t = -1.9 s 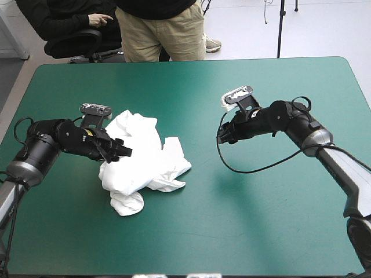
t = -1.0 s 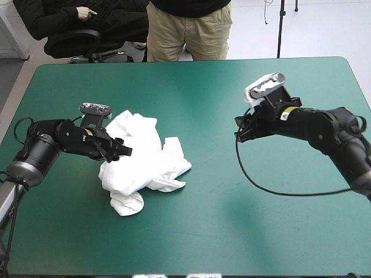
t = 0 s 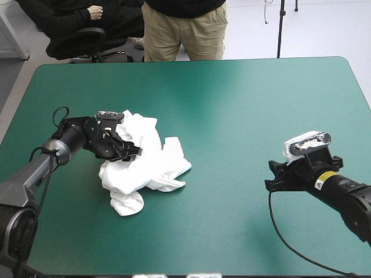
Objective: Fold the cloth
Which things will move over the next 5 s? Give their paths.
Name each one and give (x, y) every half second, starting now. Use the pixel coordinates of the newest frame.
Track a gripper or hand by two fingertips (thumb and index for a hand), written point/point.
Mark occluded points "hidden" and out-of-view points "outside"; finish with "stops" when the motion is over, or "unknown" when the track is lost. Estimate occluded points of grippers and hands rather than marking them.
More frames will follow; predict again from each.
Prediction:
white t-shirt: (141, 162) (176, 174) (202, 188) (211, 195) stops
left gripper: (133, 149)/(126, 162) (169, 163)/(165, 169) (198, 177)/(194, 180) (183, 160)/(175, 170) (157, 166)/(146, 182) (156, 192)/(146, 206) (160, 197)/(150, 207) (160, 201)/(155, 206) (160, 203)/(158, 205) stops
right gripper: (271, 164)/(279, 188) (284, 157)/(292, 183) (291, 154)/(298, 181) (292, 155)/(299, 181) (291, 152)/(298, 179) (290, 150)/(297, 178) (289, 151)/(297, 178) (283, 157)/(290, 181) (264, 156)/(270, 174) (252, 159)/(258, 174) (251, 167)/(254, 172)
human hand: (100, 7)/(103, 10) (105, 7)/(107, 11) (109, 8)/(110, 12) (103, 7)/(105, 11) outside outside outside outside outside outside outside

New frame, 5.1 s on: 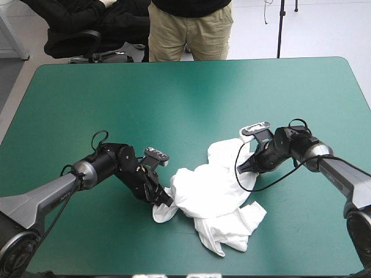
white t-shirt: (213, 196) (204, 181) (181, 107) (177, 125) (177, 166) (177, 196) (174, 178) (174, 172) stops
left gripper: (161, 203)/(158, 205) (141, 167)/(139, 169) (34, 51)/(32, 55) (42, 51)/(39, 55) (78, 81)/(75, 83) (108, 104)/(106, 106) (110, 95)/(107, 97) (114, 84)/(105, 93) (108, 75)/(102, 90) (89, 90)/(81, 109) (81, 152)/(74, 174)
right gripper: (252, 169)/(253, 171) (262, 139)/(264, 142) (315, 45)/(317, 49) (308, 53)/(310, 57) (285, 86)/(287, 90) (265, 110)/(266, 113) (256, 86)/(258, 90) (249, 77)/(255, 90) (252, 60)/(259, 75) (264, 52)/(272, 70) (278, 104)/(287, 125)

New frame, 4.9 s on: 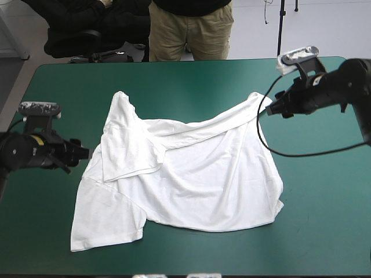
white t-shirt: (174, 173) (174, 173) (174, 173) (174, 172) (169, 168) (130, 162) (104, 158) stops
left gripper: (79, 143)/(72, 165) (88, 191)/(83, 211) (86, 188)/(80, 207) (90, 188)/(88, 191) (75, 186)/(73, 189) (36, 149)/(34, 152) (13, 121)/(10, 127) (26, 96)/(22, 110) (72, 103)/(66, 121) (120, 186)/(108, 205) (138, 231)/(124, 249)
right gripper: (277, 96)/(286, 116) (282, 140)/(290, 160) (280, 144)/(288, 165) (278, 144)/(286, 165) (275, 145)/(284, 167) (275, 145)/(283, 166) (275, 145)/(284, 167) (274, 149)/(282, 170) (273, 150)/(280, 170) (273, 146)/(280, 166) (269, 143)/(276, 163)

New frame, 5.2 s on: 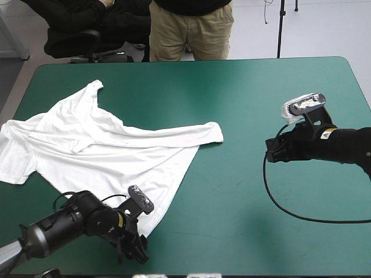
white t-shirt: (103, 159) (103, 159) (103, 159) (103, 159) (103, 154) (110, 131) (131, 93) (157, 92) (169, 104) (164, 74) (166, 40)
left gripper: (145, 240)/(131, 256) (142, 239)/(132, 249) (139, 237)/(134, 242) (137, 237)/(134, 239) (129, 225)/(127, 227) (92, 156)/(89, 158) (49, 72)/(46, 75) outside outside outside (87, 8)/(84, 10)
right gripper: (267, 142)/(274, 161) (247, 136)/(255, 152) (227, 130)/(235, 143) (216, 128)/(222, 137) (214, 118)/(216, 121) (217, 59)/(220, 62) (228, 1)/(231, 3) outside outside outside (255, 2)/(257, 5)

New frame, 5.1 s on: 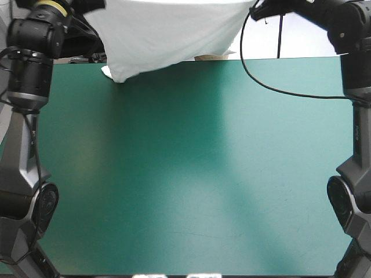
white t-shirt: (166, 32) (177, 73) (185, 111) (186, 137) (186, 148) (185, 150) stops
left gripper: (87, 8)/(84, 10) (102, 91)/(100, 94) (109, 162)/(107, 164) (103, 206)/(101, 208) (102, 223)/(98, 227) (106, 206)/(100, 214) (114, 168)/(108, 176) (121, 129)/(115, 138) (120, 122)/(117, 127) stops
right gripper: (255, 2)/(257, 5) (263, 77)/(265, 80) (270, 151)/(272, 154) (275, 205)/(277, 208) (277, 217)/(280, 223) (274, 204)/(279, 216) (273, 172)/(279, 186) (272, 139)/(279, 157) (266, 119)/(273, 135) (253, 105)/(260, 119) (246, 110)/(250, 118)

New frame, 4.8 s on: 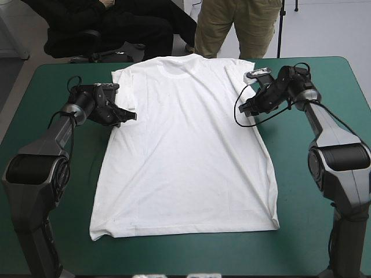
white t-shirt: (185, 151) (185, 151) (185, 141) (183, 114) (183, 81) (184, 48) (186, 53) (190, 85) (194, 115) (195, 137) (194, 155)
left gripper: (118, 124)/(117, 126) (118, 124)/(117, 126) (109, 106)/(107, 108) (96, 71)/(94, 73) (99, 53)/(96, 55) (101, 35)/(99, 37) (105, 54)/(103, 56) (110, 99)/(107, 101) (113, 136)/(110, 138) (108, 165)/(105, 168) (106, 193)/(103, 196)
right gripper: (245, 106)/(251, 118) (247, 115)/(249, 118) (255, 98)/(256, 100) (267, 64)/(269, 67) (271, 49)/(273, 52) (274, 34)/(277, 36) (275, 54)/(277, 57) (274, 100)/(275, 102) (275, 144)/(277, 146) (281, 174)/(283, 176) (284, 193)/(286, 196)

